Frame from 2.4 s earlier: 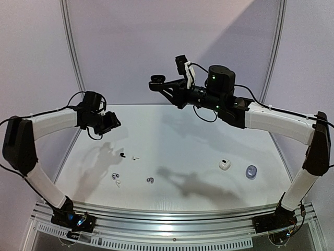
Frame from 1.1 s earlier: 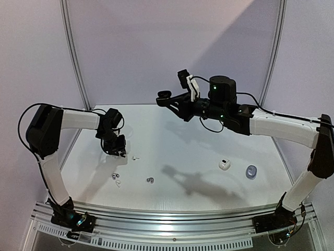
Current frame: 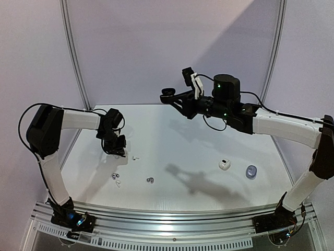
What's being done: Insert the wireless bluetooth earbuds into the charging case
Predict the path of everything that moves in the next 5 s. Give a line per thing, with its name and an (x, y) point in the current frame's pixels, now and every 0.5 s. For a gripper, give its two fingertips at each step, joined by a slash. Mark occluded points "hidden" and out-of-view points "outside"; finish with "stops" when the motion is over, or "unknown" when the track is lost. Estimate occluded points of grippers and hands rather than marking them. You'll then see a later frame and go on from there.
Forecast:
black charging case: (168, 96) (168, 96) (162, 95) (146, 93) (137, 90) (137, 87) (136, 84) stops
black earbud: (123, 155) (124, 139) (122, 96) (120, 82) (127, 84) (126, 79) (128, 80) (130, 81) (131, 82) stops
robot's left gripper: (121, 154)/(124, 153) (123, 145)/(126, 145) (121, 87)/(123, 90) (118, 79)/(120, 84) (126, 80)/(128, 85) (124, 75)/(127, 79) (127, 76)/(129, 81) (127, 76)/(129, 80) (127, 77)/(130, 81) stops
robot's right gripper: (169, 100)/(172, 98) (170, 101)/(173, 99) (166, 100)/(169, 98) (147, 101)/(150, 98) (139, 97)/(142, 93) (137, 95)/(142, 90) (136, 93)/(141, 88) stops

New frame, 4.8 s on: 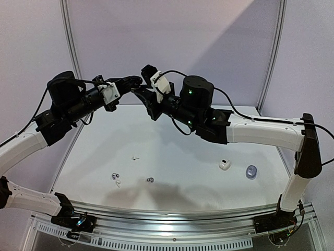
black earbud: (134, 84) (132, 83) (131, 82) (129, 81) (128, 78) (120, 73) (118, 74) (122, 79) (123, 81) stops
robot's left gripper: (130, 78)/(132, 83) (127, 76)/(130, 81) (128, 77)/(130, 82) (127, 77)/(130, 81) (126, 73)/(129, 78) (117, 67)/(120, 72) (113, 73)/(116, 77) (119, 78)/(122, 83) (122, 77)/(124, 81) (120, 76)/(123, 81) (123, 79)/(125, 83)

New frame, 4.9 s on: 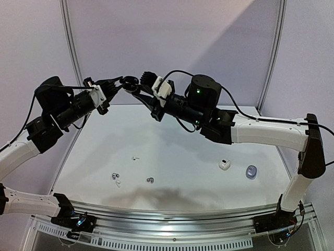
black charging case: (131, 85) (132, 85) (132, 86) (133, 85) (133, 83) (132, 82) (132, 82) (133, 82) (134, 76) (135, 72) (132, 72)
black earbud: (123, 82) (126, 83) (128, 84) (128, 85) (127, 82) (126, 80) (125, 80) (127, 81) (130, 76) (131, 73) (128, 73)
robot's left gripper: (122, 78)/(125, 83) (124, 79)/(126, 84) (126, 82)/(127, 87) (126, 82)/(128, 87) (125, 78)/(127, 83) (124, 75)/(126, 80) (124, 77)/(126, 82) (125, 78)/(127, 83) (124, 77)/(130, 91) (110, 68)/(117, 78) (122, 68)/(124, 72)
robot's right gripper: (134, 93)/(137, 87) (134, 93)/(138, 87) (134, 94)/(138, 88) (134, 93)/(138, 88) (135, 90)/(139, 85) (135, 89)/(139, 84) (134, 90)/(138, 85) (135, 89)/(139, 85) (136, 82)/(141, 78) (142, 80)/(145, 76) (137, 80)/(138, 74)

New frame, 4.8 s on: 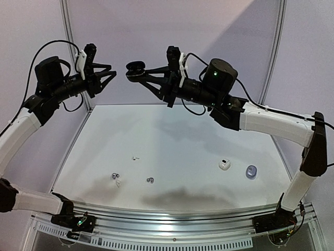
black charging case: (136, 71) (130, 75) (128, 82) (131, 83) (144, 74) (142, 73) (142, 72) (135, 73) (123, 86) (116, 119) (119, 129)
robot's left gripper: (110, 67)/(115, 73) (128, 68)/(129, 73) (130, 73)/(130, 79) (121, 62)/(126, 77) (126, 76)/(123, 87) (136, 76)/(133, 82) (138, 74)/(137, 77) (138, 75)/(137, 78) (114, 90)/(115, 90) (113, 120)/(115, 118) (115, 131)/(117, 129)
robot's right gripper: (140, 79)/(142, 74) (135, 84)/(136, 78) (133, 90)/(134, 85) (134, 89)/(136, 85) (147, 79)/(148, 77) (147, 76)/(148, 73) (146, 76)/(148, 73) (145, 78)/(149, 72) (156, 84)/(170, 80) (157, 89)/(172, 85) (160, 91)/(176, 88)

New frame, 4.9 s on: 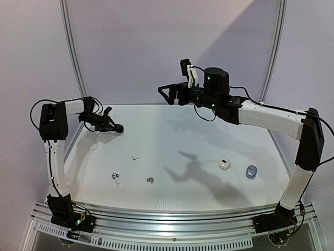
white earbud: (135, 158) (135, 158) (135, 158) (135, 158) hidden hidden hidden hidden hidden (182, 156) (182, 156)
silver-purple clip earbud: (115, 176) (115, 176) (115, 176) (115, 176) (115, 176) (115, 176) (115, 176) (115, 176) (115, 176) (117, 176) (131, 175)
robot's left gripper: (115, 129)/(117, 127) (114, 132)/(118, 129) (110, 133)/(116, 128) (100, 113)/(106, 111) (95, 147)/(103, 143) (95, 147)/(103, 142) (99, 143)/(106, 139) (110, 152)/(117, 150) (105, 169)/(110, 168) (106, 178)/(110, 177) (124, 176)/(126, 175)
robot's right gripper: (159, 90)/(175, 86) (160, 93)/(177, 89) (161, 95)/(178, 92) (141, 112)/(154, 105) (127, 160)/(136, 149) (132, 158)/(136, 154) (141, 157)/(143, 155) (174, 152)/(177, 151) (179, 153)/(185, 153) (173, 149)/(185, 148) (176, 137)/(190, 136)

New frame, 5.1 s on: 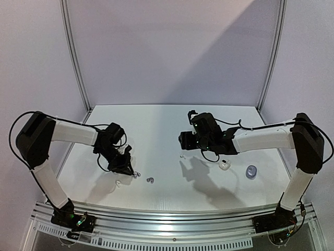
white earbud: (118, 184) (118, 184) (118, 184) (118, 184) (118, 184) (129, 177) (147, 167) (162, 163) (173, 163) stops
silver-purple clip earbud: (137, 175) (153, 176) stops
robot's left gripper: (131, 174)/(133, 173) (150, 172)/(153, 171) (117, 169)/(119, 169) (111, 183)/(118, 181) (117, 186)/(121, 184) (127, 179)/(129, 179) (145, 168)/(146, 168) (159, 165)/(160, 165) (169, 166)/(173, 166) (168, 169)/(173, 168) (149, 124)/(159, 121)
robot's right gripper: (180, 138)/(193, 137) (188, 143)/(202, 141) (183, 143)/(197, 141) (179, 147)/(193, 144) (180, 149)/(193, 145) (183, 152)/(197, 149) (190, 155)/(204, 151) (192, 156)/(205, 152) (195, 154)/(208, 150) (201, 147)/(215, 145) (217, 137)/(235, 140)

